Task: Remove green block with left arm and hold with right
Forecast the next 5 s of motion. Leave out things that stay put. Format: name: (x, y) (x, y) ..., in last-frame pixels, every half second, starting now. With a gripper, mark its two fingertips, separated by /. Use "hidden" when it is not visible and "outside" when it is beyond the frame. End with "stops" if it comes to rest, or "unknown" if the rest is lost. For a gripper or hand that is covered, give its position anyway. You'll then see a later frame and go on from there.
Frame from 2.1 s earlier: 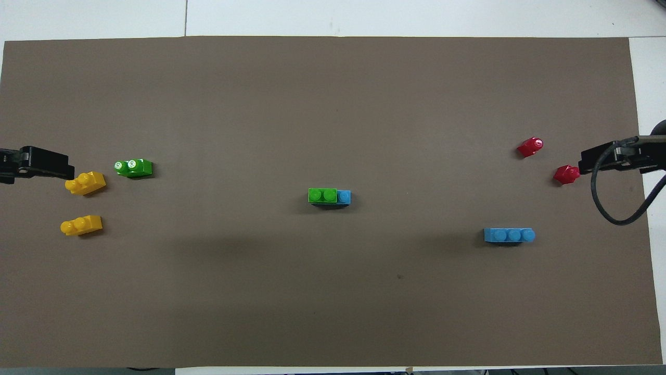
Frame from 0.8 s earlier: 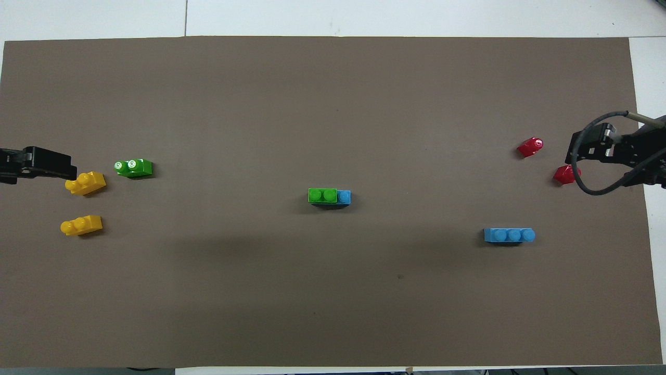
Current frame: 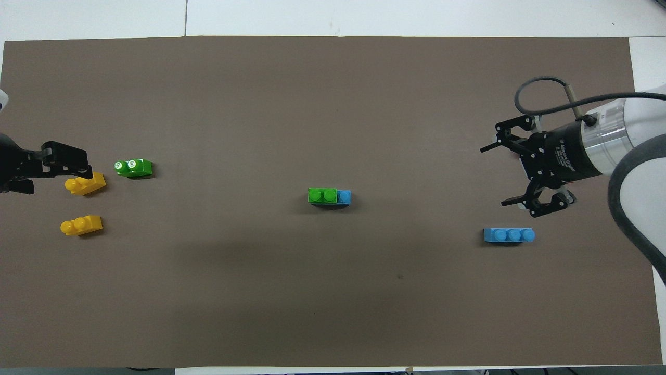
robot's left gripper: (83, 171)/(27, 185) (113, 177)/(63, 207) (139, 171)/(103, 214) (173, 174)/(152, 221) (238, 171)/(231, 217) (270, 175)/(269, 218) (288, 178)/(291, 219) (313, 179)/(318, 218) stops
robot's right gripper: (506, 200)/(485, 152) (450, 190)/(442, 143) (417, 191)/(414, 147) (390, 199)/(388, 156) (375, 203)/(373, 162) (364, 207)/(363, 167) (359, 208)/(358, 170) (345, 211)/(345, 174) (342, 211)/(343, 175) (343, 211)/(344, 176) (339, 209)/(340, 180)

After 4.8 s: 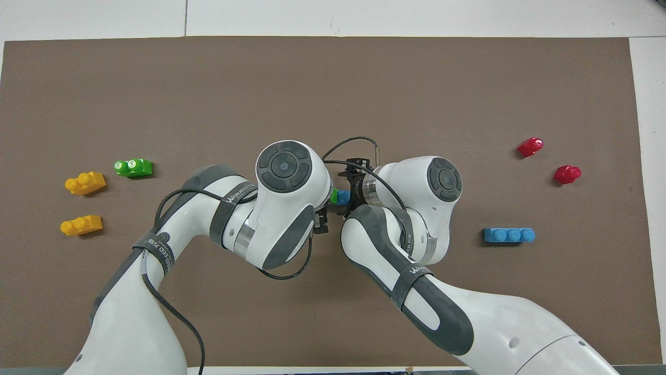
green block: (323, 196) (323, 194) (324, 194) hidden hidden (246, 197) (161, 223) (122, 230) (124, 225) (131, 224) (134, 224)
long blue block: (330, 198) (329, 195) (329, 195) (327, 196) (326, 196) (331, 184) (372, 159) (452, 158) (487, 176) (489, 184) (491, 187)
robot's left gripper: (316, 178)/(321, 216) (314, 181)/(320, 219) (315, 182)/(320, 219) (318, 187)/(321, 206) (314, 185)/(316, 200) (254, 186)/(250, 202) (164, 212)/(152, 225) (124, 222)/(109, 228) (128, 218)/(114, 221) (138, 221)/(124, 223) (142, 222)/(127, 224)
robot's right gripper: (341, 211)/(341, 176) (339, 202)/(339, 187) (337, 201)/(337, 188) (335, 202)/(335, 188) (335, 202)/(334, 189) (335, 195)/(335, 182) (377, 163)/(376, 149) (470, 168)/(468, 154) (495, 184)/(492, 171) (495, 192)/(493, 179) (496, 194)/(494, 181)

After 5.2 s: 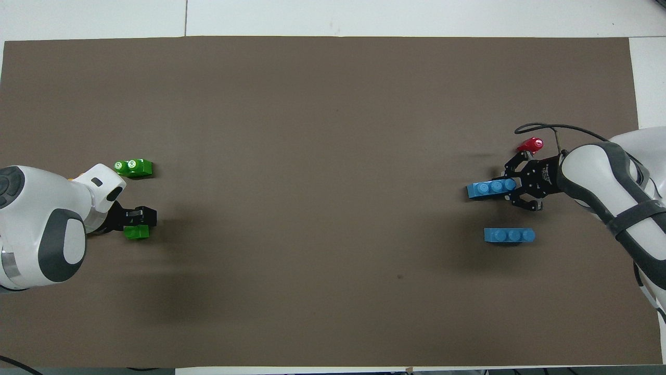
robot's left gripper: (149, 220)/(120, 224) (148, 206)/(110, 211) (127, 195)/(84, 200) (104, 188)/(57, 194) (95, 195)/(44, 200) (101, 191)/(47, 193) (93, 181)/(38, 183) (91, 178)/(35, 180) (89, 176)/(33, 178) (94, 177)/(39, 178) (109, 177)/(54, 176)
robot's right gripper: (496, 194)/(494, 181) (497, 197)/(493, 177) (498, 196)/(491, 162) (510, 190)/(503, 151) (547, 175)/(534, 131) (575, 174)/(545, 135) (612, 178)/(560, 155) (627, 148)/(570, 145) stops

